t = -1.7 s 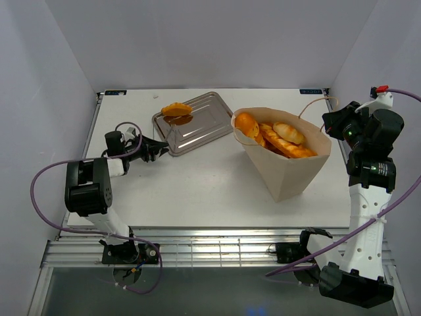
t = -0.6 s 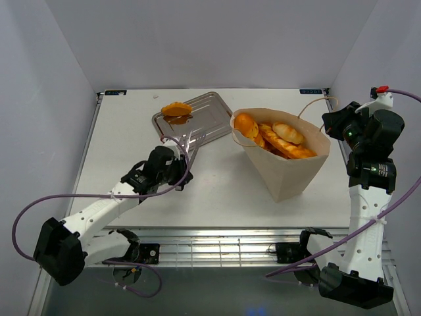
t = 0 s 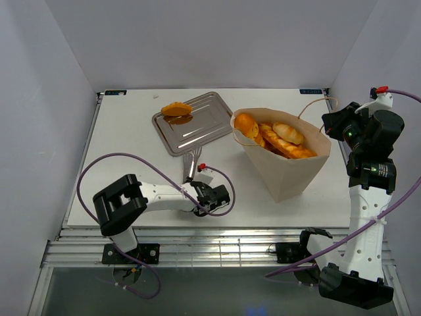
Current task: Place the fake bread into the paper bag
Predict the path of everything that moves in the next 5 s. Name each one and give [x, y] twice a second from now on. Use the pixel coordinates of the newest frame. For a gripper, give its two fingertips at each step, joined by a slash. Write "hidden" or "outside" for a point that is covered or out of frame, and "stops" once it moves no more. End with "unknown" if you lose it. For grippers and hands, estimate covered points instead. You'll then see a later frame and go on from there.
metal tongs: [189, 178] [185, 180] [181, 182] [181, 182] [181, 182] [185, 183] [193, 184] [190, 185] [189, 185] [192, 185] [194, 184]
robot's left gripper: [178, 193]/[185, 195] [177, 191]/[196, 197] [170, 188]/[185, 188] [173, 191]/[186, 190] [179, 194]/[183, 193] [187, 185]/[191, 186] [191, 193]/[194, 194] [179, 192]/[199, 198] [174, 195]/[194, 197] [180, 193]/[196, 194] [187, 192]/[194, 192]

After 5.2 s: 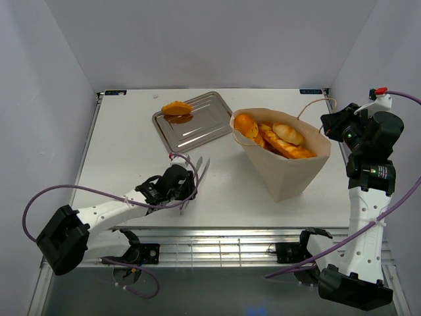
metal tongs: [195, 184] [175, 151] [160, 131] [154, 120] [156, 121] [155, 118] [157, 117] [162, 115] [165, 114] [168, 113] [169, 113]
robot's left gripper: [188, 190]/[196, 191] [174, 160]/[181, 158] [144, 131]/[148, 127] [152, 126]/[154, 119] [155, 129]/[154, 120] [155, 125]/[153, 115] [157, 123]/[155, 114] [166, 122]/[164, 113] [169, 116]/[167, 106] [174, 115]/[172, 104] [175, 115]/[173, 105]

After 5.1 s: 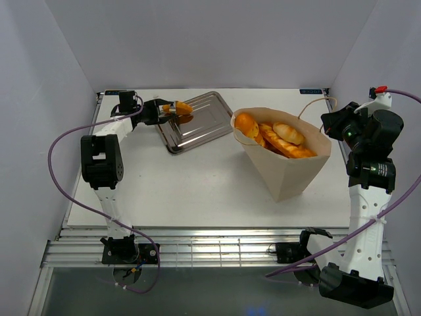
fake croissant: [178, 109] [179, 108] [186, 99] [249, 95] [281, 123] [302, 148] [305, 155] [305, 155] [305, 155] [305, 155] [313, 143]
metal tongs: [169, 113] [172, 112] [181, 108] [228, 125] [252, 151] [264, 165] [271, 171] [248, 184] [251, 184] [251, 184] [247, 185]
robot's left gripper: [175, 115]/[173, 104] [175, 114]/[174, 108] [180, 112]/[180, 106] [217, 130]/[219, 130] [244, 162]/[247, 163] [254, 161]/[261, 161] [256, 157]/[256, 157] [235, 159]/[237, 160] [217, 165]/[225, 166] [228, 138]/[237, 131] [259, 111]/[259, 111]

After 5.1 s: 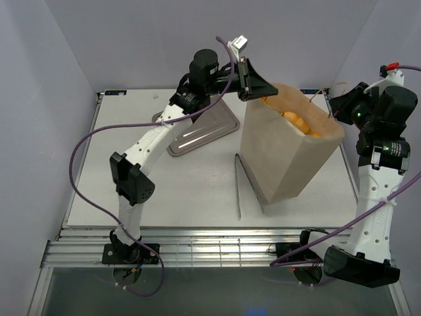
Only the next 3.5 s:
fake croissant: [316, 138] [317, 141] [299, 142] [300, 144] stops
brown paper bag: [288, 143] [300, 143] [285, 140] stops
robot's left gripper: [279, 91]/[279, 91] [281, 110]/[281, 110] [271, 98]/[271, 98] [269, 100]/[270, 97] [263, 101]/[267, 91] [252, 111]/[259, 99] [249, 107]/[258, 95] [239, 83]/[251, 74]
robot's right gripper: [331, 99]/[331, 99] [329, 96]/[329, 96] [323, 104]/[323, 104] [324, 110]/[325, 110] [320, 108]/[340, 117] [320, 107]/[341, 116] [316, 108]/[336, 115] [314, 108]/[336, 116]

